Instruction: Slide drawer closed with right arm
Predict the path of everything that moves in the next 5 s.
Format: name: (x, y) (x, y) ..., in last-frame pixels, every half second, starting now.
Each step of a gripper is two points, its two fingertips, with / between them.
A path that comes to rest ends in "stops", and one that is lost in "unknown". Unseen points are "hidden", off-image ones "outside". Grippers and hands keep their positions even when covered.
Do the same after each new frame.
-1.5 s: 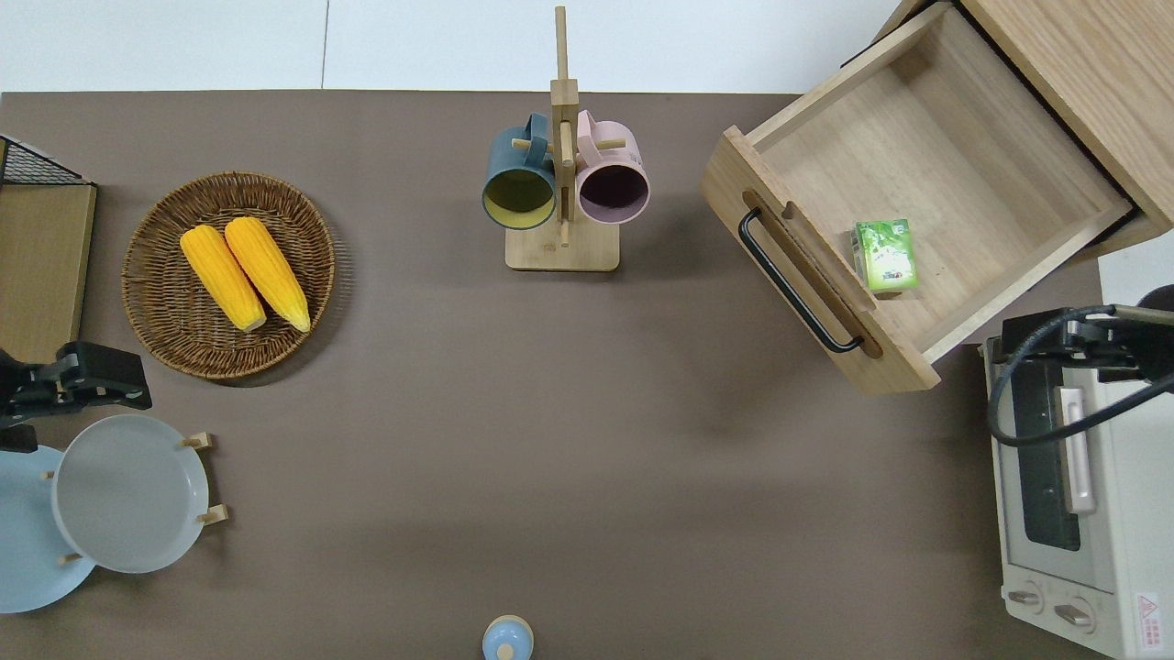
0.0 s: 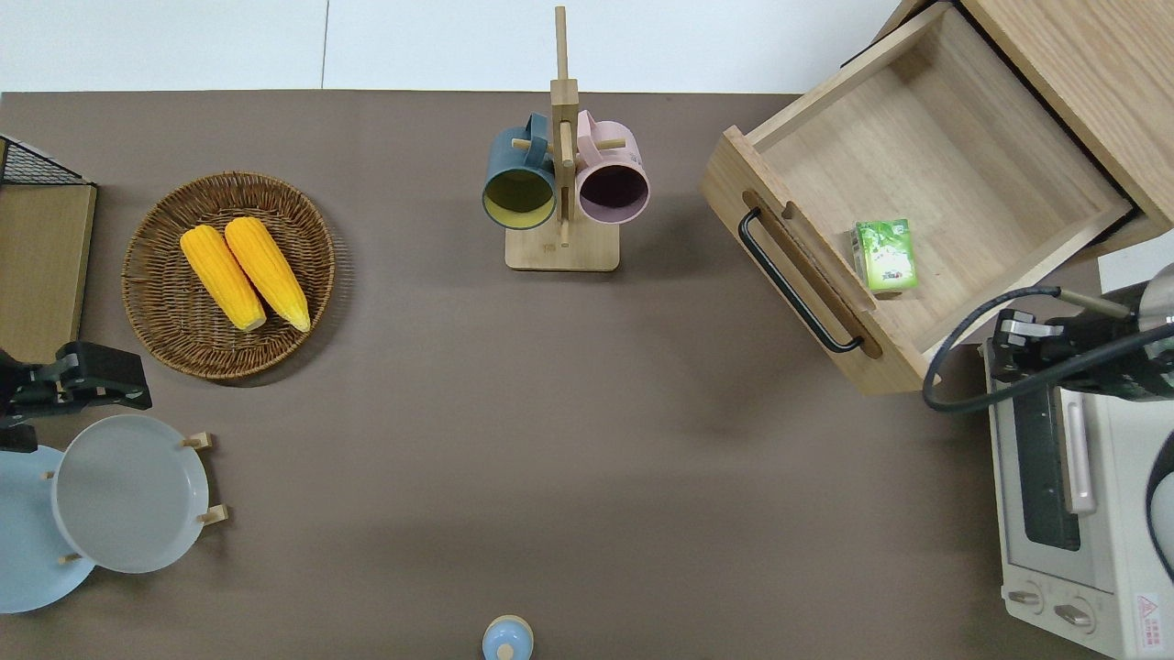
wooden drawer with black handle: (917, 196) (917, 196) (917, 196) (917, 196) (917, 196) (918, 195) (918, 195) (925, 191) (952, 172) (980, 153) (1018, 127)
right gripper: (998, 335)/(998, 367) (859, 379)/(860, 402) (807, 396)/(814, 414) (800, 386)/(811, 402) (800, 348)/(811, 363) (803, 327)/(814, 341) (806, 306)/(817, 320) (814, 285)/(825, 298) (839, 262)/(850, 274) (863, 238)/(874, 251) (899, 208)/(910, 221)

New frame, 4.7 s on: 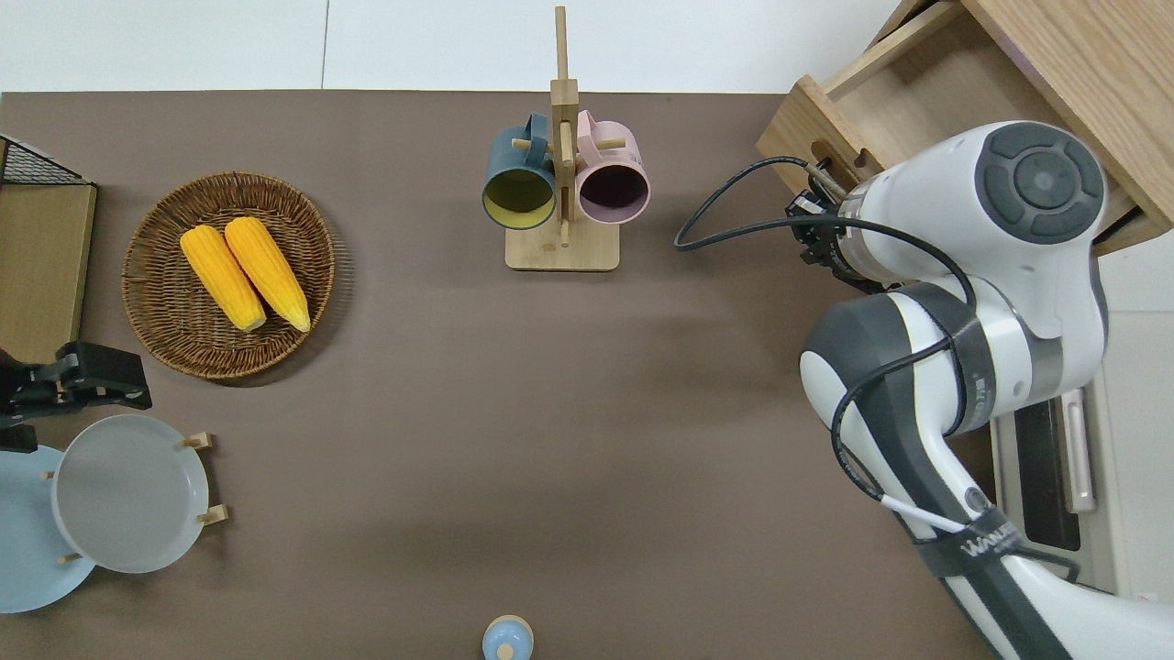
wooden drawer with black handle: (992, 145) (1039, 112) (1083, 82) (1109, 64) (1119, 57) stops
right gripper: (875, 227)/(886, 240) (920, 192)/(931, 205) (964, 162)/(975, 175) (991, 145)/(1002, 158) (1001, 138)/(1012, 151) (993, 145)/(1004, 158) (963, 172)/(974, 185) (934, 204)/(945, 218) (927, 242)/(937, 259) (943, 279)/(949, 301) (959, 316)/(961, 343)

